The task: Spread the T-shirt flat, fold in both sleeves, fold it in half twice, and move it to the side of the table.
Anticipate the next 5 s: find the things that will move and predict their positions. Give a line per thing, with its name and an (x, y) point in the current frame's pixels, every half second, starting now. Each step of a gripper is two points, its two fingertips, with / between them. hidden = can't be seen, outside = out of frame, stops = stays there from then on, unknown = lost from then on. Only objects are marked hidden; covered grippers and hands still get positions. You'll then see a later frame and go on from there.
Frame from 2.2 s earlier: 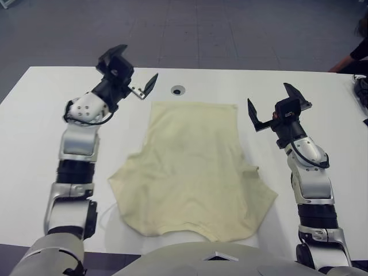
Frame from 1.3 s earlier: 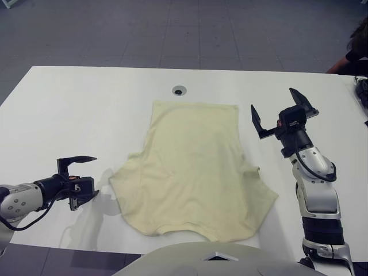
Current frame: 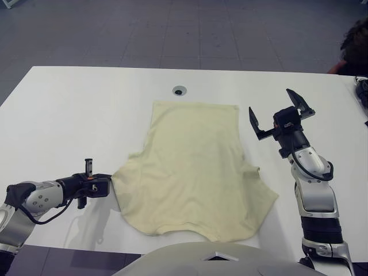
pale yellow T-shirt: (193, 177) (193, 177) (195, 176) (197, 176) (198, 175) stops
left gripper: (113, 175)/(113, 178) (115, 175)/(114, 177) (127, 167)/(126, 169) (140, 165)/(138, 167) (159, 167)/(157, 170) (168, 173)/(166, 177) (177, 160)/(176, 173) (172, 149)/(174, 170) (156, 141)/(163, 166) (145, 134)/(155, 162) (151, 132)/(162, 159)
right gripper: (249, 106)/(286, 89) (248, 106)/(285, 89) (246, 107)/(283, 89) (244, 107)/(280, 89) (241, 108)/(277, 90) stops

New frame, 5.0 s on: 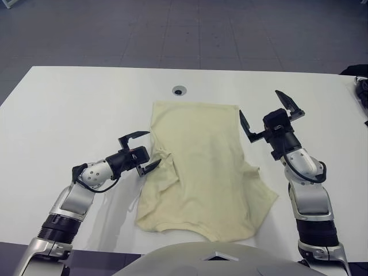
left gripper: (151, 132)/(162, 159) (145, 134)/(164, 161) (134, 111)/(164, 135) (121, 99)/(155, 121) (125, 101)/(157, 124) (131, 104)/(161, 129) (137, 107)/(165, 133) (144, 110)/(170, 136) (151, 114)/(174, 139) (157, 124)/(176, 149) (158, 159)/(170, 192)
right gripper: (239, 109)/(275, 90) (257, 149)/(276, 121) (290, 188)/(293, 157) (287, 203)/(283, 175) (278, 199)/(275, 183) (276, 192)/(274, 183) (274, 186)/(272, 182) (255, 189)/(253, 184) (236, 192)/(235, 185) (224, 199)/(222, 188) (237, 222)/(235, 196)

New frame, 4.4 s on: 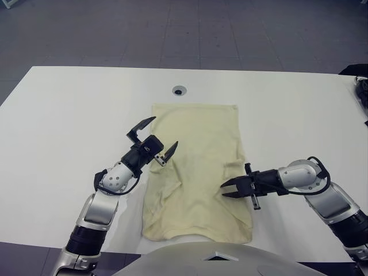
left gripper: (156, 117)/(178, 141) (158, 152)/(171, 184) (160, 187)/(165, 227) (160, 198)/(162, 238) (158, 201)/(159, 239) (157, 202)/(158, 241) (156, 200)/(157, 238) (156, 205)/(156, 234) (155, 213)/(156, 229) (155, 221)/(155, 224) (155, 217)/(155, 227)
right gripper: (221, 194)/(220, 186) (235, 218)/(232, 194) (248, 241)/(245, 203) (250, 244)/(243, 208) (244, 243)/(241, 213) (251, 238)/(250, 211) (252, 241)/(244, 209) (249, 238)/(243, 213) (246, 234)/(243, 218) (244, 230)/(244, 224) (243, 231)/(243, 224)

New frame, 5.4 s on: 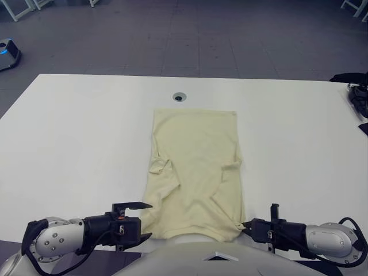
pale yellow T-shirt: (195, 176) (195, 176) (195, 176) (194, 175) (195, 176) (200, 179) (200, 168) (198, 160) (195, 152) (194, 148) (194, 146)
left gripper: (153, 206)/(152, 233) (152, 210)/(148, 252) (152, 213)/(149, 239) (151, 218)/(149, 228) (152, 223)/(151, 227) (154, 213)/(154, 220) (157, 173)/(158, 179) (159, 144)/(161, 150) (161, 124)/(163, 128) (158, 118)/(161, 122) (157, 118)/(160, 122)
right gripper: (241, 231)/(241, 224) (240, 231)/(240, 224) (239, 231)/(239, 224) (238, 231)/(238, 224) (244, 230)/(244, 223) (264, 219)/(264, 211) (260, 175)/(262, 167) (251, 151)/(254, 144) (238, 140)/(242, 133) (233, 134)/(237, 127) (230, 132)/(235, 126)

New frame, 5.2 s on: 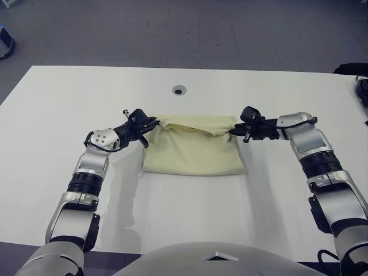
pale yellow T-shirt: (194, 145) (193, 145) (193, 145) (205, 170) (213, 190) (210, 190) (207, 190) (207, 190) (207, 190) (207, 184) (209, 177)
left gripper: (157, 118)/(160, 122) (136, 97)/(154, 106) (128, 89)/(154, 105) (137, 104)/(157, 126) (145, 117)/(161, 143) (152, 120)/(165, 146) (158, 122)/(168, 150) (147, 114)/(161, 142) (183, 141)/(194, 172) (184, 139)/(193, 167) (181, 134)/(192, 165)
right gripper: (229, 132)/(234, 126) (226, 120)/(239, 110) (224, 122)/(243, 106) (239, 180)/(239, 152) (248, 221)/(236, 185) (236, 194)/(232, 161) (223, 167)/(228, 137) (224, 160)/(231, 130) (227, 159)/(233, 127) (228, 147)/(232, 118) (228, 146)/(235, 115)

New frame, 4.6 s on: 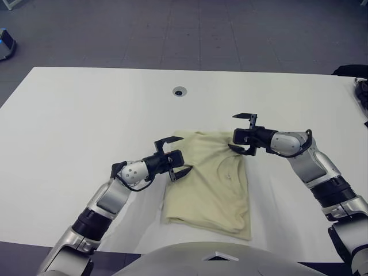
pale yellow T-shirt: (208, 183) (209, 175) (210, 168) (211, 163) (211, 163) (211, 163) (211, 163) (211, 164) (208, 170) (204, 186) (199, 201)
left gripper: (184, 138)/(193, 166) (181, 132)/(191, 164) (177, 127)/(190, 162) (176, 149)/(183, 186) (180, 182)/(176, 217) (184, 176)/(180, 208) (188, 178)/(184, 211) (192, 183)/(186, 210) (185, 194)/(180, 210) (174, 212)/(170, 225) (163, 230)/(160, 240)
right gripper: (228, 144)/(232, 116) (228, 146)/(235, 115) (228, 148)/(238, 113) (234, 180)/(240, 143) (240, 220)/(236, 187) (241, 209)/(237, 190) (246, 202)/(244, 195) (245, 201)/(243, 196) (243, 206)/(241, 201) (246, 219)/(244, 214) (250, 233)/(247, 226)

